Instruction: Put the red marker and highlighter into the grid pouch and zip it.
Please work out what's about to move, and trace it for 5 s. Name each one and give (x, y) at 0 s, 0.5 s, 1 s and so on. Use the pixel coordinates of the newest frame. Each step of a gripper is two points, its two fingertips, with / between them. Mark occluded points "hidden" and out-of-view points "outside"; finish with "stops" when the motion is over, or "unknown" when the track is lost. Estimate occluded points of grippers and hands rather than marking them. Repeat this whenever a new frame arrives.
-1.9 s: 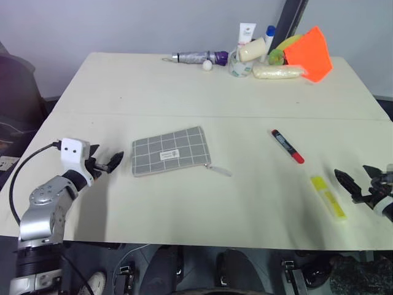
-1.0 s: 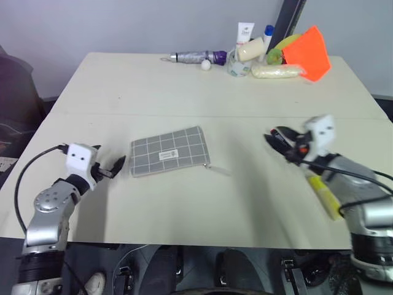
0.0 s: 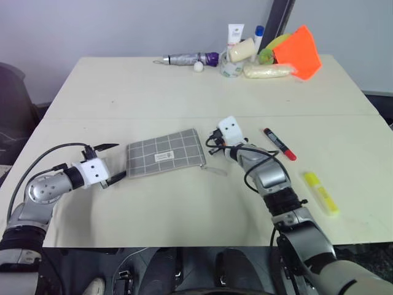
grey grid zipper pouch: (165, 153) (158, 155) (155, 159) (168, 151) (192, 129) (217, 127) (223, 130) (229, 133) (232, 134) (237, 137) (236, 130)
left gripper: (120, 144)/(129, 171) (123, 146)/(129, 175) (137, 163)/(137, 176) (154, 159)/(153, 164) (178, 138)/(182, 140) (201, 135)/(205, 137) (207, 140)/(210, 142) (212, 144)/(215, 147) (215, 147)/(218, 150) (217, 149)/(219, 152) (213, 141)/(216, 145)
right gripper: (209, 145)/(211, 143) (193, 147)/(196, 145) (188, 148)/(191, 145) (211, 129)/(214, 127) (239, 128)/(251, 122) (236, 132)/(257, 121) (227, 139)/(240, 132) (217, 146)/(223, 143) (209, 153)/(212, 150) (210, 156)/(212, 153) (234, 164)/(244, 147)

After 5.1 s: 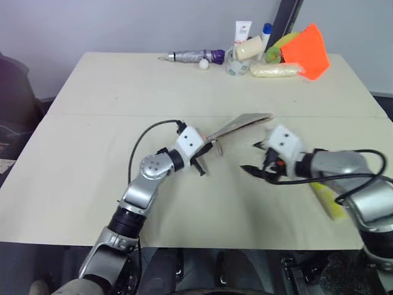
grey grid zipper pouch: (236, 128) (233, 130) (232, 128) (228, 128) (228, 128) (230, 136) (236, 147) (239, 147) (241, 146) (247, 147) (245, 145)
red and black marker: hidden (286, 146) (284, 146) (270, 143) (270, 140) (265, 147) (255, 156) hidden (254, 152) (259, 154) (257, 151)
yellow highlighter: (327, 198) (327, 198) (329, 199) (329, 199) (329, 199) (327, 198) (326, 198) (328, 198) (325, 196) (327, 197) (292, 165)
left gripper: (212, 140)/(215, 143) (211, 142)/(213, 145) (211, 141)/(213, 144) (208, 140)/(211, 143) (208, 140)/(211, 143) (211, 147)/(213, 150) (219, 154)/(220, 158) (221, 156)/(222, 159) (223, 155)/(224, 158) stops
right gripper: (240, 166)/(252, 145) (284, 157)/(298, 148) (286, 155)/(292, 151) (278, 154)/(283, 147) (277, 149)/(282, 143) (271, 154)/(275, 149) (256, 160)/(258, 154) (260, 174)/(263, 157) (309, 193)/(328, 178) (321, 207)/(336, 202) (294, 176)/(303, 167)

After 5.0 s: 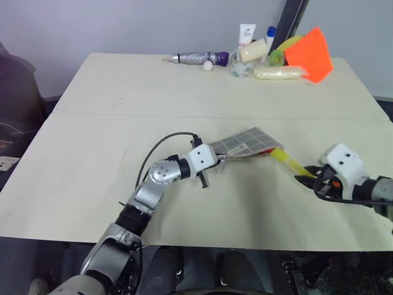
grey grid zipper pouch: (245, 145) (243, 145) (245, 154) (244, 155) (245, 136) (253, 120) (247, 118) (244, 119) (243, 119) (245, 121) (247, 124)
yellow highlighter: (292, 165) (282, 167) (274, 170) (261, 168) hidden hidden hidden hidden hidden hidden hidden
left gripper: (225, 154)/(226, 157) (224, 154)/(225, 157) (227, 162)/(228, 167) (228, 163)/(228, 168) (225, 145)/(227, 148) (236, 127)/(239, 129) (233, 127)/(236, 129) (230, 128)/(233, 130) (227, 128)/(230, 130) (229, 130)/(232, 132) (231, 132)/(234, 134)
right gripper: (294, 176)/(303, 167) (284, 178)/(292, 168) (274, 177)/(279, 166) (258, 175)/(262, 165) (260, 165)/(271, 142) (233, 156)/(251, 136) (233, 138)/(237, 135) (249, 126)/(252, 124) (235, 138)/(249, 126) (247, 127)/(260, 117) (276, 108)/(278, 104)

